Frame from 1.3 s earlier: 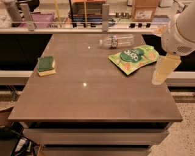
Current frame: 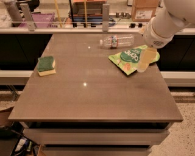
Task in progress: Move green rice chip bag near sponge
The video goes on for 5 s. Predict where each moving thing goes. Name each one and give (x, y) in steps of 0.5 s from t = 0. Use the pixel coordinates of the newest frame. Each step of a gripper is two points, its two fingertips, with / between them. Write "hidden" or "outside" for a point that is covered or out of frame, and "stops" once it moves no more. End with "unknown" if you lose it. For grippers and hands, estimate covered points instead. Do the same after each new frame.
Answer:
green rice chip bag: (134, 58) (134, 58) (134, 58) (134, 58) (134, 58) (133, 58) (132, 57) (130, 56) stops
robot gripper with yellow fingers: (140, 71)/(139, 32) (143, 70)/(139, 34) (143, 71)/(138, 37) (142, 73)/(137, 41) (142, 75)/(136, 45) (138, 72)/(132, 49) (135, 67)/(131, 51) (133, 63)/(130, 52) (133, 62)/(131, 53) stops

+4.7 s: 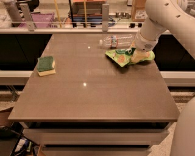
green rice chip bag: (130, 56) (129, 56) (129, 57) (128, 56) (126, 52) (115, 50) (105, 50) (96, 54) (87, 58) (82, 61) (80, 65)
robot gripper with yellow fingers: (133, 62)/(131, 55) (132, 61)/(130, 54) (131, 61)/(129, 54) (130, 59)/(128, 52) (129, 56)/(127, 49) (120, 53)/(118, 46) (111, 54)/(108, 47) (102, 57)/(99, 50) (94, 61)/(91, 54) (90, 63)/(85, 56) (87, 66)/(82, 59)

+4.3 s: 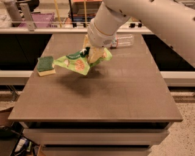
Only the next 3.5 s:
green rice chip bag: (83, 60) (81, 64) (79, 65) (79, 65) (78, 66) (74, 66) (73, 66) (71, 67)
robot gripper with yellow fingers: (90, 62)/(87, 55) (88, 65)/(83, 58) (87, 66)/(81, 59) (87, 66)/(80, 59) (86, 66)/(79, 59) (83, 66)/(75, 59) (82, 66)/(73, 59) (81, 67)/(69, 59)

